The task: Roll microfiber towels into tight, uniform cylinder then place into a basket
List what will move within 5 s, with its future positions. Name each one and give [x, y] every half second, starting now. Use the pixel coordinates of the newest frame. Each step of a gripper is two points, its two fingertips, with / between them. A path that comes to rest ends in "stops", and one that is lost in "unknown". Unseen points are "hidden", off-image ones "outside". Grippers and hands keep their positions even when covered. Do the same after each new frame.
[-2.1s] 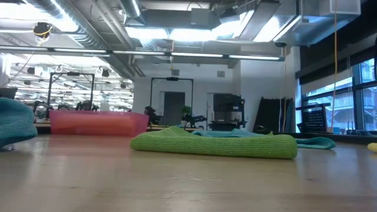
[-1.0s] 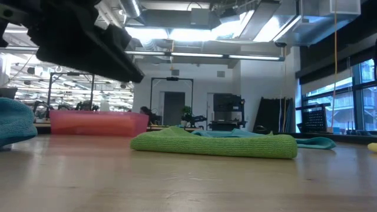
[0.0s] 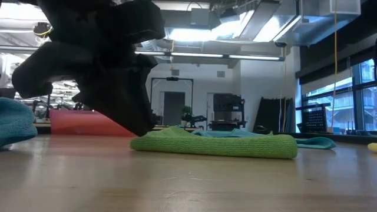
green microfiber towel: [215, 144] [215, 144] [215, 144] [215, 144] [215, 144] [215, 144] [216, 144] [219, 144] [222, 143] [227, 143] [231, 143]
robot's left gripper: [152, 128]/[145, 134] [147, 131]/[138, 138] [151, 130]/[138, 140] [154, 126]/[137, 142] [145, 135]/[128, 151] [152, 130]/[135, 148] [155, 126]/[139, 143] [149, 148]/[145, 152] [149, 149]/[149, 149] [153, 146]/[153, 146] [154, 143]/[154, 143]
robot's right gripper: outside outside outside outside outside outside outside outside outside outside [359, 76]/[314, 68]

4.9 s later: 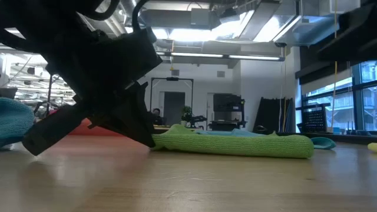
green microfiber towel: [231, 143] [233, 144] [233, 143] [233, 143] [229, 136] [230, 135] [234, 140] [237, 144] [249, 142] [261, 140] [273, 138]
robot's left gripper: [154, 144]/[154, 144] [154, 142]/[154, 142] [156, 140]/[156, 140] [156, 140]/[156, 140] [148, 137]/[148, 137] [114, 95]/[114, 95] [118, 138]/[118, 138] [142, 131]/[135, 131] [148, 130]/[139, 130] [152, 101]/[143, 99] [169, 58]/[156, 51]
robot's right gripper: [369, 52]/[322, 54] [330, 143]/[305, 120] [312, 158]/[297, 138] [308, 162]/[295, 143] [313, 152]/[311, 151] [342, 101]/[341, 101] [318, 146]/[317, 146] [322, 149]/[321, 149] [350, 137]/[348, 137] [354, 133]/[353, 133] [344, 138]/[344, 139]

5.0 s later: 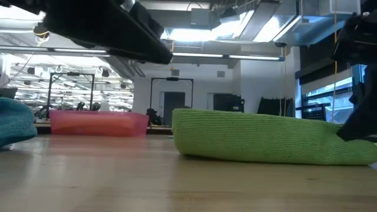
green microfiber towel: [273, 138] [278, 137] [283, 142] [287, 146] [289, 146] stops
robot's left gripper: [169, 58]/[156, 51] [185, 97]/[173, 94] [231, 111]/[229, 113] [217, 145]/[216, 150] [217, 150]/[215, 154] [216, 151]/[214, 155] [224, 136]/[224, 141] [223, 102]/[216, 116] [211, 121]/[193, 147] [212, 144]/[194, 164] [199, 141]/[183, 157]
robot's right gripper: [344, 138]/[344, 139] [347, 146]/[347, 146] [353, 151]/[352, 151] [353, 151]/[351, 151] [358, 117]/[345, 113] [322, 102]/[313, 102] [317, 146]/[317, 145] [320, 149]/[320, 149] [317, 154]/[316, 154] [318, 155]/[317, 155] [319, 156]/[319, 156]

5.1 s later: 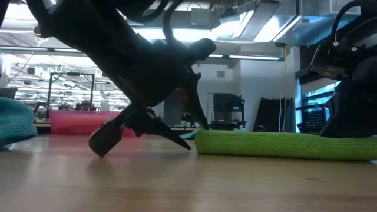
green microfiber towel: [290, 145] [290, 145] [289, 146] [287, 148] [279, 149] [245, 145] [221, 138] [217, 136] [215, 136] [213, 137] [211, 137]
robot's left gripper: [199, 140]/[183, 156] [217, 141]/[199, 161] [217, 155]/[214, 159] [213, 172]/[213, 172] [204, 186]/[204, 186] [149, 161]/[149, 161] [128, 143]/[128, 143] [130, 140]/[130, 140] [142, 135]/[131, 137] [128, 74]/[116, 74] [125, 94]/[109, 96]
robot's right gripper: [319, 156]/[319, 156] [319, 157]/[319, 157] [319, 150]/[319, 150] [338, 96]/[324, 97] outside/[357, 143] outside/[330, 107] [322, 153]/[292, 124] [302, 149]/[291, 140] [294, 156]/[293, 155] [284, 151]/[283, 151] [274, 142]/[274, 142]

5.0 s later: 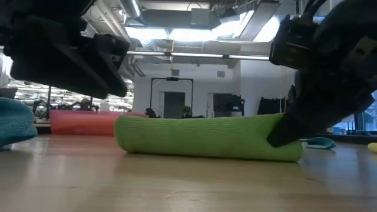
green microfiber towel: [211, 137] [227, 130] [232, 134] [236, 139] [239, 137] [240, 136] [238, 138] [235, 142] [237, 141] stops
robot's left gripper: [125, 94]/[109, 96] [157, 102]/[145, 107] [188, 103]/[186, 108] [188, 140]/[186, 146] [186, 143]/[184, 149] [186, 144]/[184, 150] [187, 144]/[184, 149] [186, 144]/[184, 150] [191, 106]/[189, 115] [197, 107]/[187, 126] [204, 131]/[192, 154]
robot's right gripper: [274, 142]/[274, 142] [287, 135]/[287, 136] [290, 137]/[290, 139] [293, 138]/[289, 141] [293, 98]/[276, 108] [278, 61]/[271, 71] [258, 103]/[257, 103] [257, 133]/[257, 134] [267, 145]/[267, 145] [267, 147]/[267, 147] [267, 151]/[267, 151]

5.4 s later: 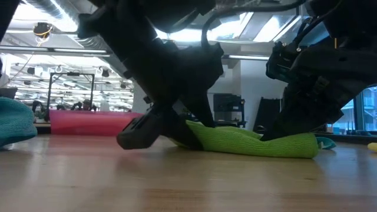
green microfiber towel: [239, 141] [240, 139] [240, 138] [239, 136] [235, 136] [237, 133] [237, 132] [235, 133] [234, 135] [226, 134] [218, 132]
robot's left gripper: [205, 140]/[193, 160] [197, 158]/[196, 160] [196, 160]/[196, 160] [196, 158]/[196, 158] [193, 151]/[193, 151] [192, 151]/[192, 151] [192, 152]/[192, 152] [191, 153]/[191, 153] [190, 153]/[190, 153] [190, 154]/[190, 154] [189, 150]/[189, 150]
robot's right gripper: [268, 152]/[268, 152] [267, 109]/[266, 109] [298, 86]/[273, 95] [275, 153]/[259, 126] [289, 153]/[276, 126] [299, 145]/[286, 122] [314, 126]/[291, 100] [296, 123]/[273, 96] [289, 152]/[272, 121] [286, 151]/[271, 126] [274, 139]/[272, 137]

